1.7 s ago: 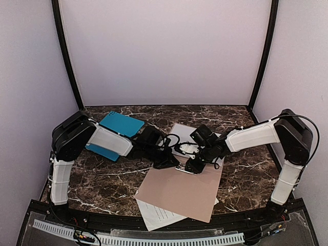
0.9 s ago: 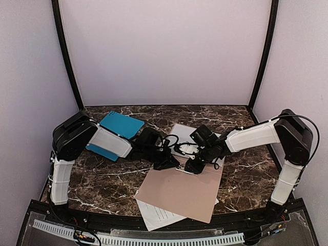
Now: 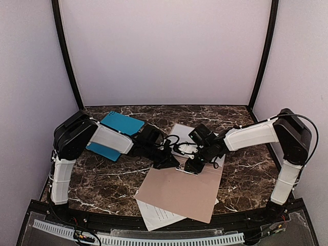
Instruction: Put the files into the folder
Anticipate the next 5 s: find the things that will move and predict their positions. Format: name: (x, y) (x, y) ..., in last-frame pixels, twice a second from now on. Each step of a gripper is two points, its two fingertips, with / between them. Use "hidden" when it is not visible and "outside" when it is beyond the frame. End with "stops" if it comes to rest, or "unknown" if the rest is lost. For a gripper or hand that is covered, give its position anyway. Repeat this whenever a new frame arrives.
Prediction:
robot's left gripper: (176, 169)/(177, 168) (176, 170)/(176, 170) (174, 170)/(175, 169) (171, 169)/(172, 169) (169, 169)/(170, 169) (169, 171)/(170, 171) (169, 172)/(171, 171) (170, 171)/(171, 171) (170, 173)/(171, 172) (171, 172)/(172, 171) (172, 170)/(175, 169)

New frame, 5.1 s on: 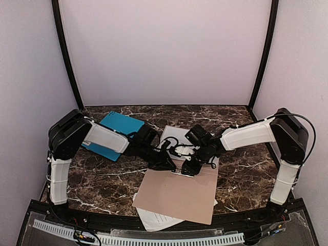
white sheet full of printed text: (172, 199) (172, 199) (172, 199) (171, 199) (170, 198) (167, 196) stops

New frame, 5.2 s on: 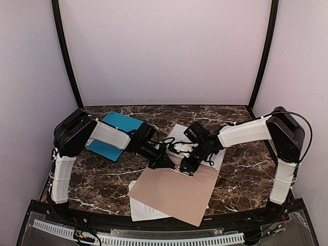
robot's left gripper: (172, 170)/(173, 169) (173, 166)/(174, 165) (172, 166)/(173, 165) (184, 159)/(188, 158) (181, 158)/(189, 160) (168, 155)/(178, 159) (177, 167)/(185, 169) (193, 171)/(200, 174) (177, 155)/(187, 162) (141, 162)/(153, 166) (137, 176)/(149, 179)
robot's right gripper: (183, 172)/(185, 169) (183, 172)/(186, 167) (186, 169)/(191, 161) (194, 168)/(200, 160) (199, 165)/(206, 158) (199, 166)/(206, 159) (201, 164)/(209, 157) (207, 156)/(217, 150) (205, 158)/(214, 153) (205, 163)/(218, 161) (208, 179)/(219, 181)

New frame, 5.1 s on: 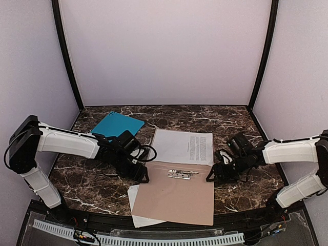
tan folder with metal clip: (178, 178) (181, 174) (186, 164) (188, 160) stops
white sheet full of printed text: (166, 199) (166, 199) (166, 199) (166, 199) (166, 199) (167, 199) (167, 199) (152, 192) (135, 164) (157, 132) (171, 137)
robot's left gripper: (137, 178)/(149, 181) (144, 179)/(153, 180) (156, 170)/(166, 171) (125, 172)/(137, 177) (121, 185)/(130, 190) (128, 188)/(134, 193) (132, 190)/(132, 190) (121, 171)/(121, 172) (106, 129)/(106, 130) (132, 110)/(132, 110) (154, 129)/(154, 129)
robot's right gripper: (207, 180)/(218, 181) (205, 174)/(215, 177) (211, 155)/(222, 157) (203, 150)/(214, 149) (198, 157)/(209, 154) (198, 159)/(209, 157) (198, 161)/(208, 159) (197, 161)/(207, 159) (187, 159)/(196, 156) (186, 151)/(196, 148) (208, 141)/(219, 140)

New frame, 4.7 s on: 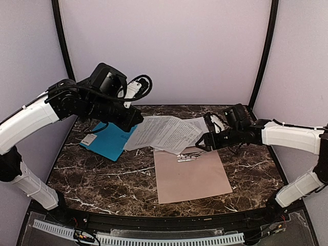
white sheet full of printed text: (164, 134) (175, 139) (195, 140) (197, 168) (196, 177) (191, 178) (191, 178) (191, 177) (190, 175) stops
robot's left gripper: (142, 118)/(142, 119) (163, 128)/(164, 128) (186, 120)/(186, 120) (167, 147)/(167, 147) (160, 167)/(161, 167) (156, 167)/(156, 167) (155, 166)/(155, 166) (158, 160)/(158, 160) (157, 161)/(157, 161) (156, 159)/(157, 159) (154, 161)/(154, 161)
robot's right gripper: (196, 145)/(206, 143) (209, 142)/(221, 142) (220, 131)/(232, 133) (226, 129)/(238, 130) (218, 149)/(229, 149) (210, 162)/(221, 160) (206, 167)/(216, 164) (205, 167)/(215, 164) (203, 165)/(214, 162) (203, 163)/(214, 160) (204, 161)/(215, 158)

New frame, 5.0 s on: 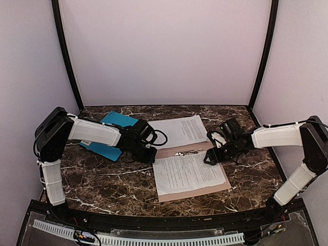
robot's left gripper: (154, 161)/(154, 161) (155, 159)/(156, 159) (156, 160)/(156, 160) (155, 159)/(155, 159) (152, 159)/(157, 159) (155, 152)/(165, 154) (176, 170)/(184, 173) (177, 172)/(185, 175) stops
robot's right gripper: (204, 161)/(215, 158) (205, 159)/(215, 156) (205, 160)/(216, 156) (205, 160)/(216, 156) (205, 160)/(216, 157) (201, 152)/(213, 149) (197, 147)/(209, 147) (194, 147)/(205, 148) (192, 147)/(203, 148) (191, 147)/(201, 148) (185, 145)/(195, 146)

